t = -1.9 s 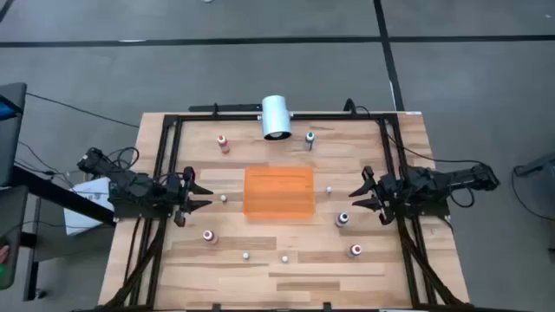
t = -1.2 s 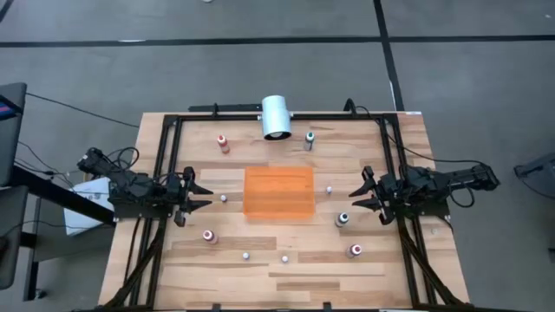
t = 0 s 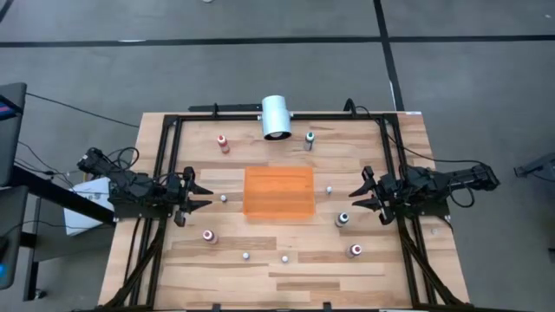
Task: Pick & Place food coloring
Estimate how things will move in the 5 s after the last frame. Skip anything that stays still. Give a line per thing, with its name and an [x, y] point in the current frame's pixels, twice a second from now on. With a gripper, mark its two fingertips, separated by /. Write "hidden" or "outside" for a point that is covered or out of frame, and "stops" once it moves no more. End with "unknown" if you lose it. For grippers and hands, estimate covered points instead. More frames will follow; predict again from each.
robot's right gripper: [351, 203]/[349, 197] [351, 203]/[349, 197] [351, 203]/[349, 197] [350, 197]/[348, 191] [350, 196]/[348, 190] [351, 190]/[349, 184] [363, 168]/[362, 162] [360, 167]/[359, 161] [346, 160]/[346, 153] [322, 147]/[323, 140] [308, 155]/[310, 148]

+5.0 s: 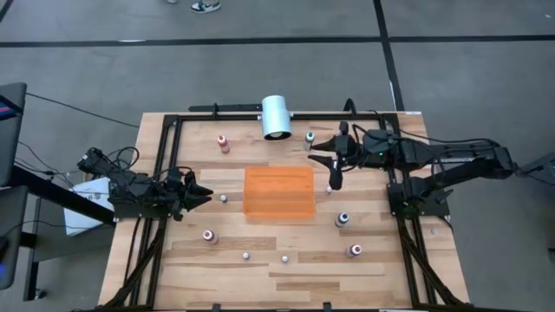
robot's right gripper: [308, 155]/[310, 148] [313, 140]/[316, 134] [321, 133]/[325, 129] [325, 136]/[329, 131] [321, 139]/[327, 132] [315, 144]/[322, 134] [309, 138]/[316, 128] [306, 138]/[313, 129] stops

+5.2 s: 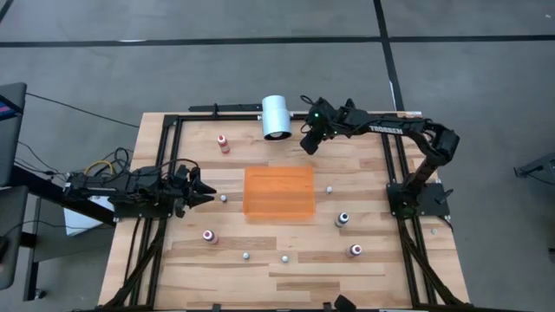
green food coloring bottle: hidden [308, 147] [303, 159] [298, 167] [297, 172] [299, 174] [300, 175] hidden hidden hidden hidden
robot's right gripper: [306, 136]/[310, 133] [309, 139]/[312, 134] [312, 152]/[312, 146] [309, 164]/[307, 158] [294, 167]/[295, 161] [293, 172]/[296, 167] [300, 172]/[303, 167] [301, 176]/[304, 170] [300, 178]/[304, 171] [299, 182]/[305, 171] [303, 177]/[308, 165]

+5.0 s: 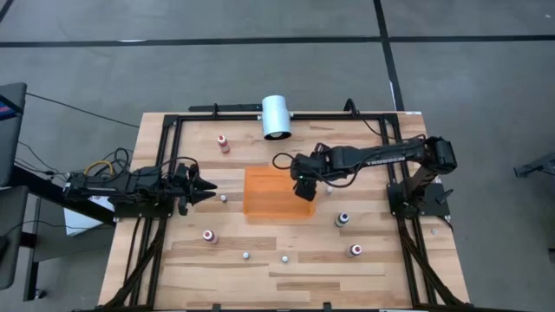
robot's left gripper: [217, 188]/[216, 194] [217, 186]/[216, 191] [216, 174]/[217, 179] [216, 170]/[217, 175] [218, 161]/[221, 166] [210, 141]/[215, 145] [209, 139]/[214, 143] [213, 137]/[219, 140] [218, 137]/[223, 139] [215, 135]/[223, 139] [220, 138]/[229, 142]
robot's right gripper: [303, 177]/[308, 165] [309, 164]/[316, 151] [314, 168]/[321, 156] [323, 172]/[328, 160] [332, 178]/[334, 167] [336, 185]/[337, 172] [349, 175]/[350, 163] [358, 169]/[358, 156] [358, 163]/[360, 152] stops

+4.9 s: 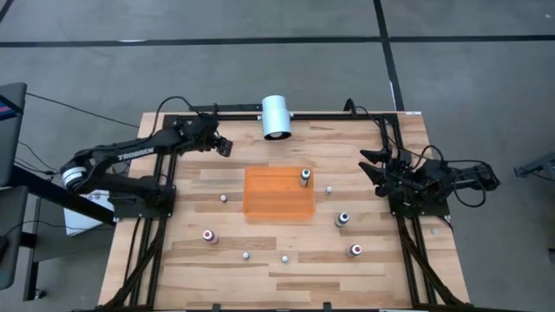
red food coloring bottle: hidden hidden hidden hidden hidden [242, 137] [259, 153] [265, 175] [271, 170] [275, 164] [286, 169]
robot's left gripper: [219, 137]/[228, 141] [222, 142]/[231, 146] [223, 138]/[232, 142] [224, 137]/[231, 141] [226, 138]/[232, 141] [242, 131]/[247, 135] [259, 145]/[262, 150] [268, 165]/[263, 172] [271, 169]/[266, 176] [273, 151]/[277, 158] [286, 161]/[291, 168]

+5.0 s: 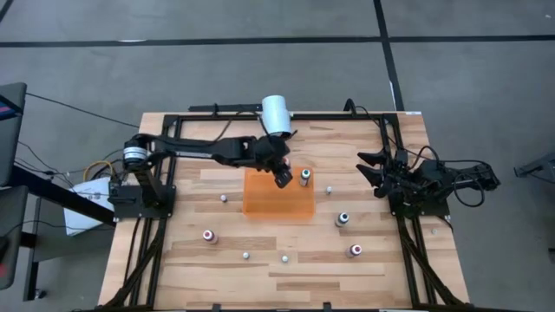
robot's left gripper: [286, 161]/[290, 167] [293, 166]/[297, 173] [293, 165]/[297, 173] [294, 166]/[298, 173] [294, 168]/[298, 176] [294, 168]/[298, 176] [294, 168]/[298, 176] [293, 166]/[299, 178] [278, 160]/[285, 171] [245, 176]/[255, 187] [225, 199]/[235, 211]

